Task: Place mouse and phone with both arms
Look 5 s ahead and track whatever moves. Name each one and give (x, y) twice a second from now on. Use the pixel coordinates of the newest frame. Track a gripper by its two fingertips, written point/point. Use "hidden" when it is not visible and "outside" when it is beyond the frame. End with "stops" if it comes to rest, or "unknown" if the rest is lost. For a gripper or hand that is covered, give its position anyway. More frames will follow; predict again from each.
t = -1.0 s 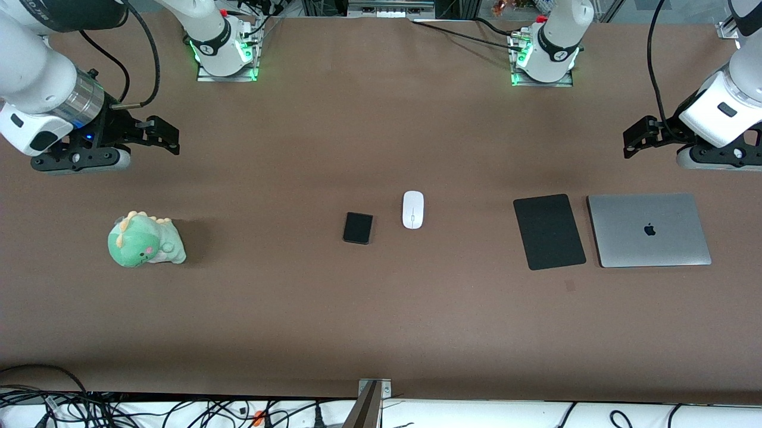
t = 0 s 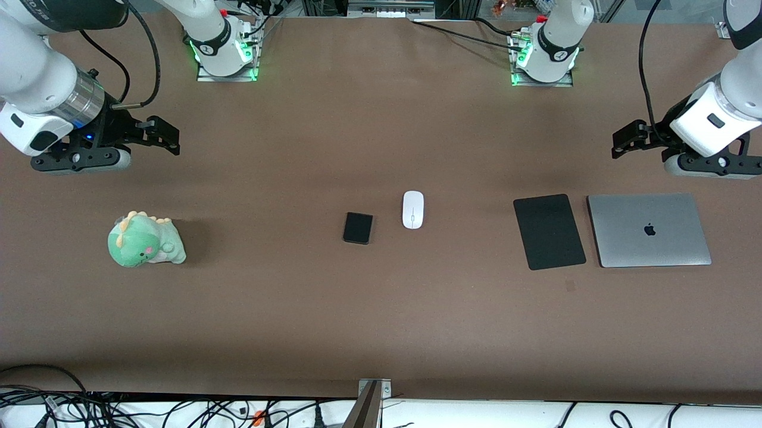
white computer mouse: (413, 209) (413, 209) (413, 209) (413, 209) (413, 209) hidden hidden (489, 210) (556, 220) (552, 228) (552, 230)
robot's left gripper: (614, 153)/(661, 155) (598, 152)/(642, 156) (508, 204)/(548, 209) (428, 223)/(463, 227) (404, 221)/(434, 226) (398, 209)/(427, 215) (406, 209)/(425, 213) (481, 215)/(503, 213) (545, 223)/(566, 223) (542, 229)/(562, 229) (538, 230)/(568, 230)
robot's right gripper: (131, 155)/(176, 152) (133, 157)/(177, 153) (133, 158)/(178, 154) (135, 162)/(180, 158) (142, 170)/(186, 167) (162, 179)/(205, 174) (163, 179)/(205, 174) (224, 196)/(263, 193) (311, 217)/(343, 220) (341, 222)/(372, 228) (343, 224)/(373, 230)

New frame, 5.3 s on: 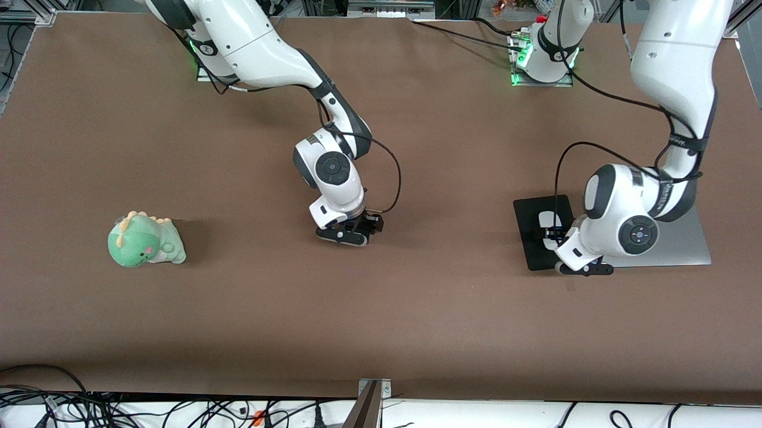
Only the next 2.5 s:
small black phone: (358, 228) (332, 235) (271, 249) (240, 250) stops
robot's left gripper: (541, 230)/(573, 230) (565, 225)/(605, 227) (609, 209)/(657, 209) (629, 172)/(680, 172) (623, 158)/(673, 161) (622, 156)/(672, 159)
robot's right gripper: (345, 224)/(373, 230) (331, 232)/(356, 234) (240, 253)/(267, 249) (227, 251)/(253, 248) (218, 253)/(251, 249) (175, 193)/(216, 188)

